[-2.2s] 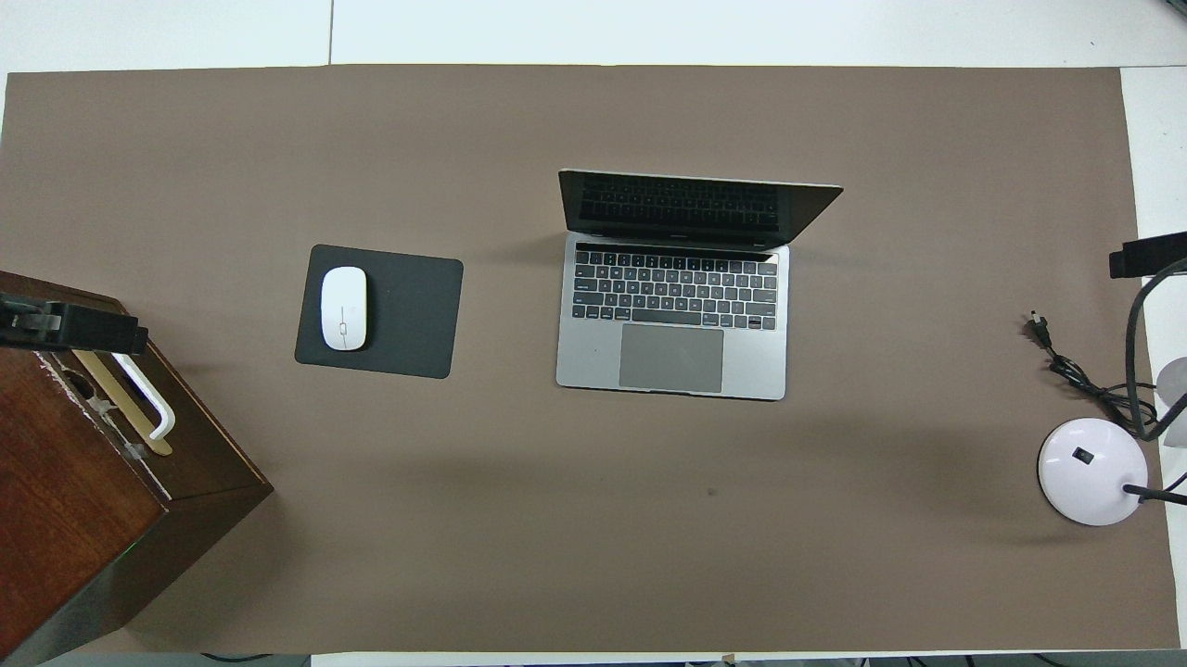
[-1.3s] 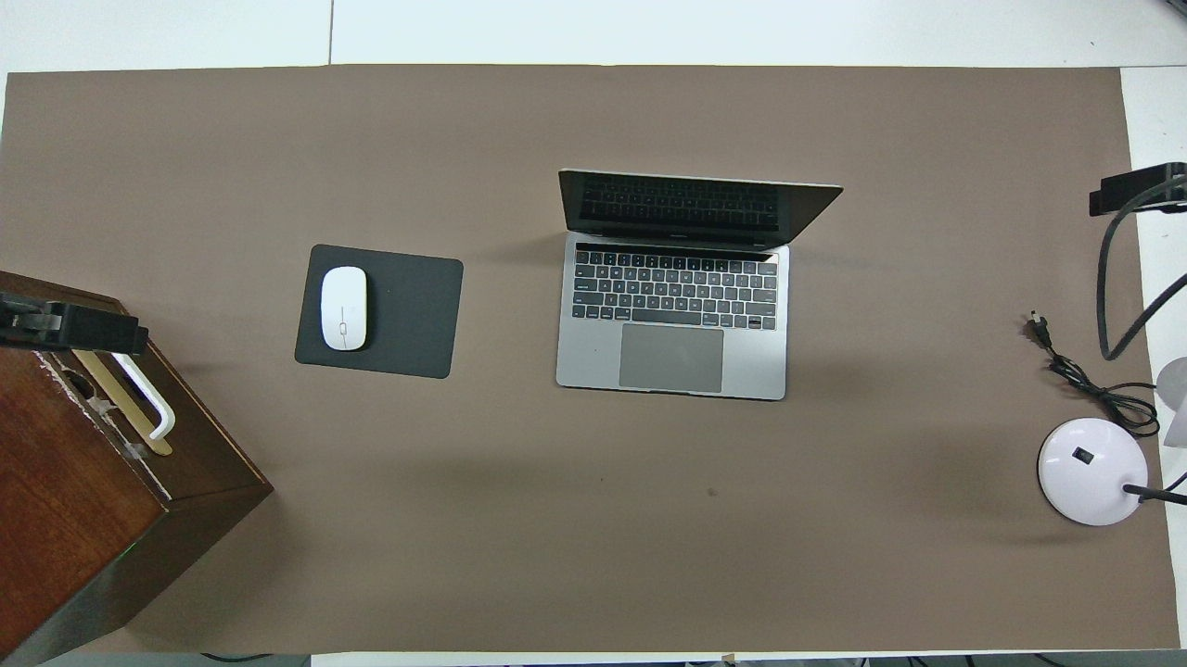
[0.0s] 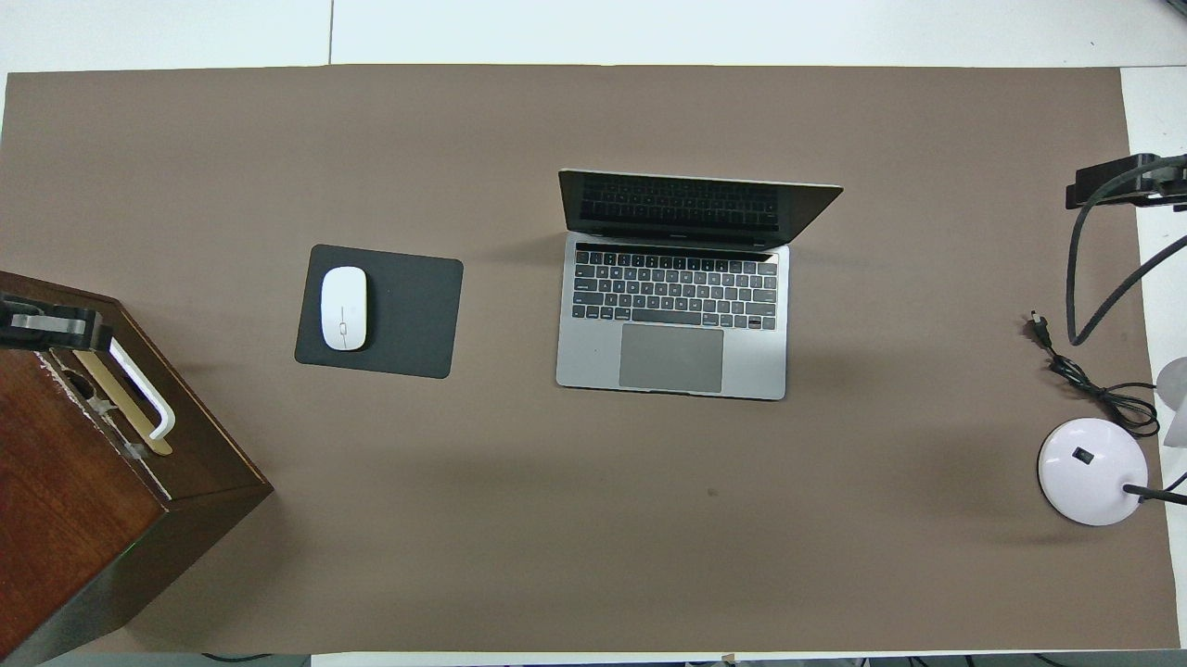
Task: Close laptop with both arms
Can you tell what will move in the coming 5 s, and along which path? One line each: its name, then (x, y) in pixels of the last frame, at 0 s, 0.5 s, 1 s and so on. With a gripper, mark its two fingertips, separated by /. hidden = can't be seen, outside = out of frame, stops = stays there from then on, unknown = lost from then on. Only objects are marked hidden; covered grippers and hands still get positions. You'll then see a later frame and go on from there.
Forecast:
robot's left gripper: (104, 338)/(83, 337) (95, 337)/(95, 337) (152, 297)/(151, 297) (259, 253)/(258, 253) (384, 259)/(383, 259) (496, 320)/(495, 320) (546, 366)/(545, 366) (571, 364)/(570, 364) stops
robot's right gripper: (1176, 198)/(1075, 197) (1149, 192)/(1091, 191) (1115, 177)/(1114, 177) (1030, 104)/(1029, 104) (878, 96)/(877, 95) (804, 112)/(803, 112) (804, 106)/(803, 106) (741, 106)/(741, 107) (677, 124)/(677, 124) stops

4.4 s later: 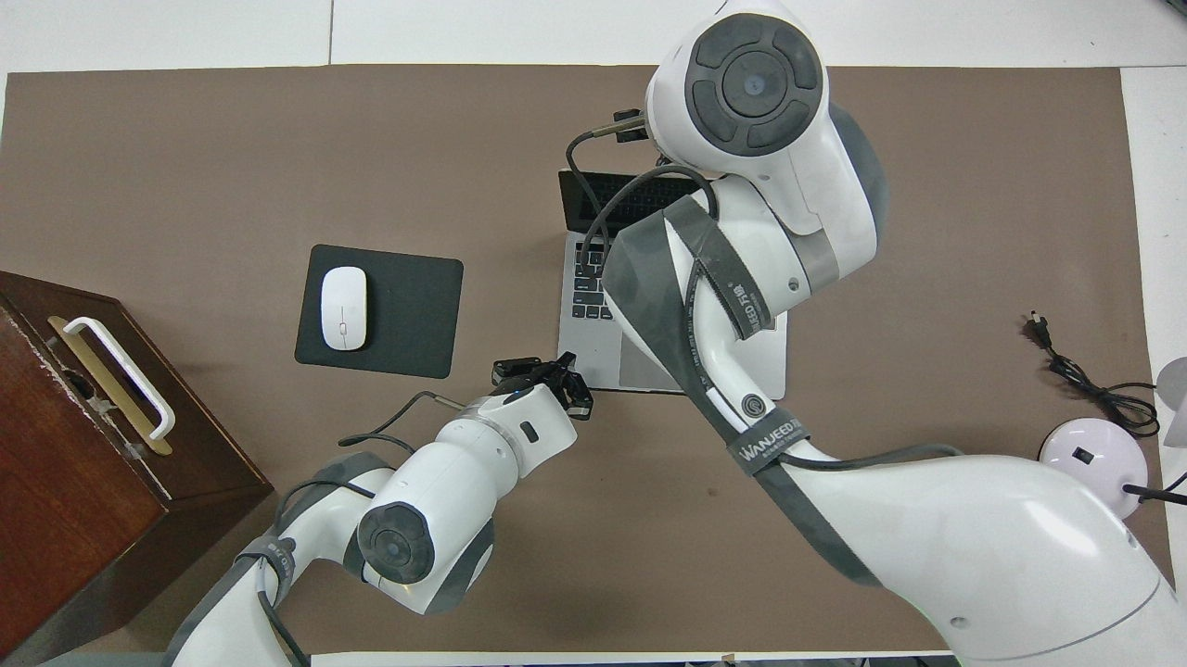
silver laptop: (683, 285) (683, 285) (683, 285) (683, 287) (682, 296) (681, 310) stops
robot's right gripper: (673, 121)/(673, 121) (681, 119)/(680, 119) (685, 123)/(684, 123) (685, 149)/(685, 149) (683, 199)/(682, 199) (693, 226)/(692, 226) (692, 242)/(692, 242) (689, 250)/(688, 250) (687, 256)/(686, 256) stops

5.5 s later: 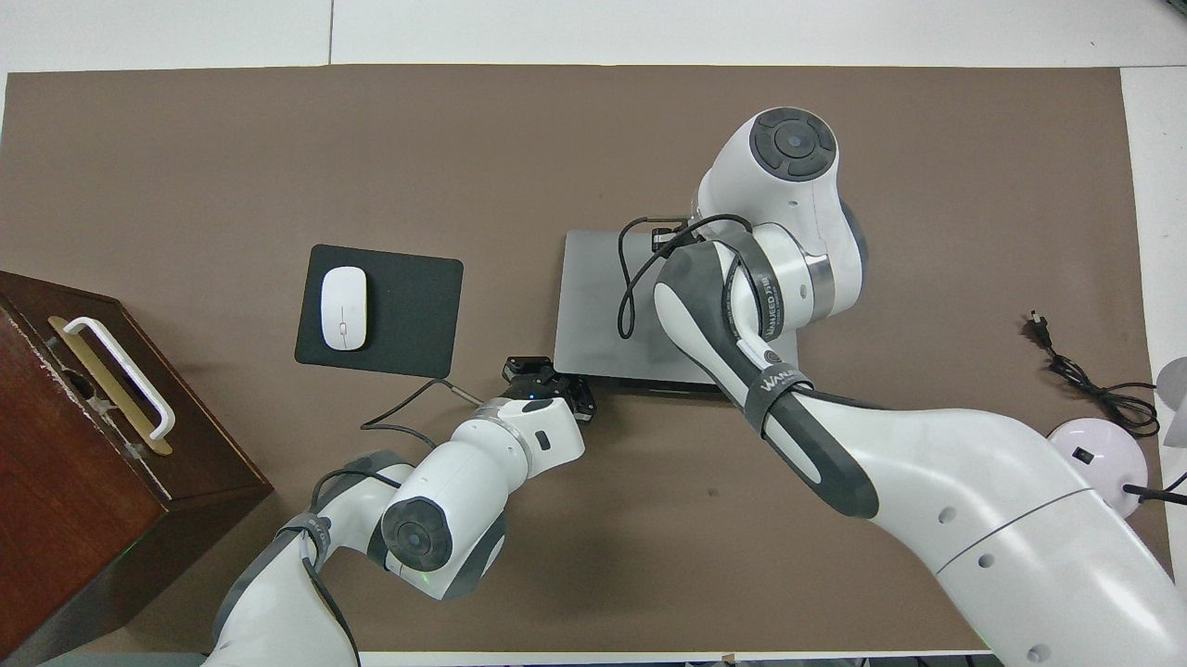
robot's left gripper: (577, 359)/(577, 358) (577, 358)/(577, 358) (577, 358)/(577, 358) (574, 363)/(574, 363) (571, 371)/(570, 371) (557, 400)/(557, 400) (519, 450)/(518, 450) (412, 424)/(411, 424) (271, 361)/(216, 356) (171, 294)/(71, 297) (184, 293)/(86, 295)
robot's right gripper: (687, 261)/(686, 261) (759, 232)/(758, 232) (952, 170)/(951, 170) (1148, 133)/(1095, 152) outside/(1103, 156) outside/(1089, 227) (1147, 294)/(1054, 295) (1153, 303)/(1059, 304) (1153, 299)/(1058, 300) stops

